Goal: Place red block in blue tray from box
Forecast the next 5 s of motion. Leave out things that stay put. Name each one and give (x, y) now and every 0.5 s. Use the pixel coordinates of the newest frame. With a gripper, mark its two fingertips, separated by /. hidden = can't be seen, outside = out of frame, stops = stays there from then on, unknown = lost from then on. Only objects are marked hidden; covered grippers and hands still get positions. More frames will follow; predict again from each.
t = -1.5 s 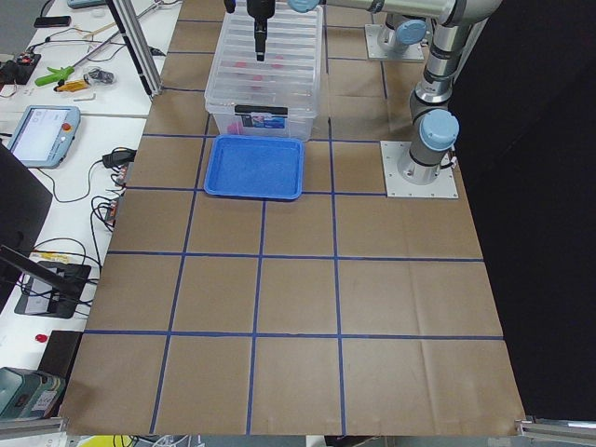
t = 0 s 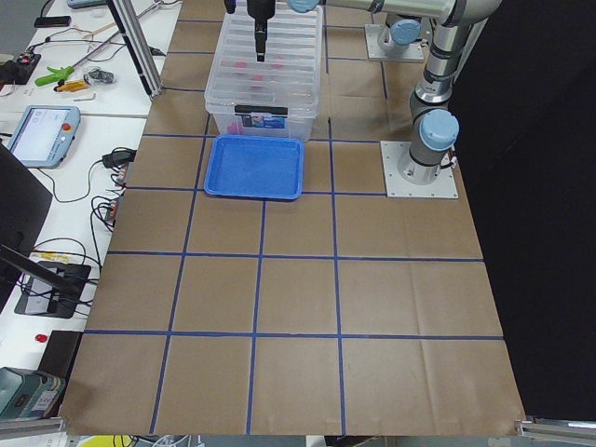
clear ribbed box lid: (267, 57) (267, 57) (267, 57) (267, 57) (267, 56) (268, 50) (269, 41) (270, 33) (271, 25) (272, 18) (273, 15)
black two-finger gripper: (261, 61)/(261, 50) (261, 61)/(261, 50) (261, 61)/(261, 50) (261, 61)/(261, 50) (261, 61)/(261, 50) (260, 62)/(262, 50) (259, 62)/(267, 49) (258, 63)/(272, 48) (258, 65)/(278, 52) (258, 67)/(285, 61) (262, 78)/(290, 76)

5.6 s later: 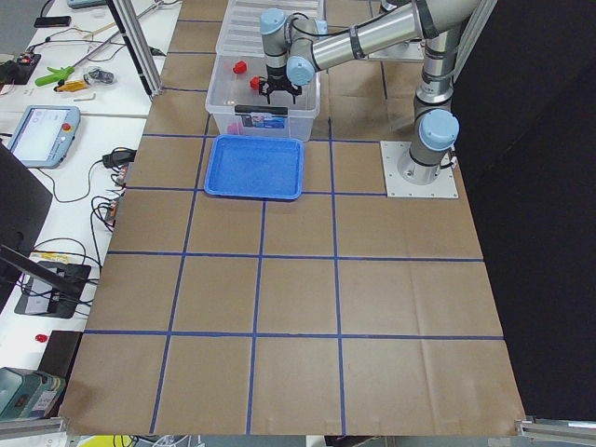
red block: hidden hidden hidden hidden hidden (272, 104) (270, 113) (269, 122) (268, 136) (267, 151) (267, 153)
black two-finger gripper: (268, 103)/(294, 103) (266, 108)/(290, 109) (264, 113)/(285, 114) (265, 109)/(282, 110) (267, 104)/(280, 104) (268, 103)/(277, 103) (266, 112)/(276, 112) (264, 121)/(275, 121) (262, 134)/(274, 134) (262, 149)/(273, 149) (261, 151)/(273, 151)

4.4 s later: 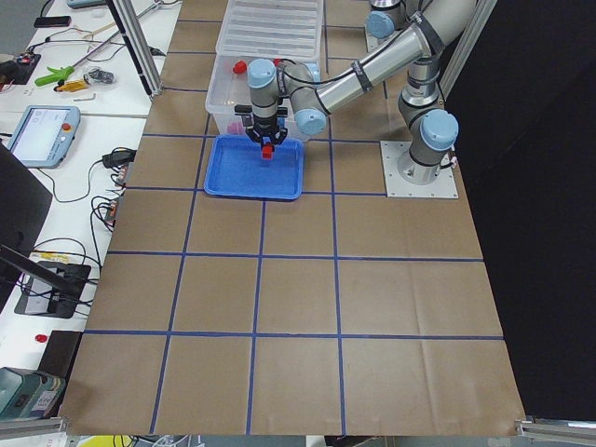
red block: (267, 151) (267, 153) (266, 155) (266, 162) (265, 170) stops
clear ribbed box lid: (273, 15) (273, 15) (273, 15) (272, 18) (272, 22) (271, 27) (270, 31) (269, 38) (268, 46) (268, 50) (267, 54)
black two-finger gripper: (262, 149)/(273, 149) (261, 151)/(273, 151) (261, 153)/(273, 153) (259, 159)/(274, 159) (256, 166)/(275, 166) (255, 151)/(279, 150) (254, 135)/(283, 132) (261, 99)/(289, 93) (266, 68)/(294, 58) (267, 65)/(286, 52) (268, 63)/(278, 46)

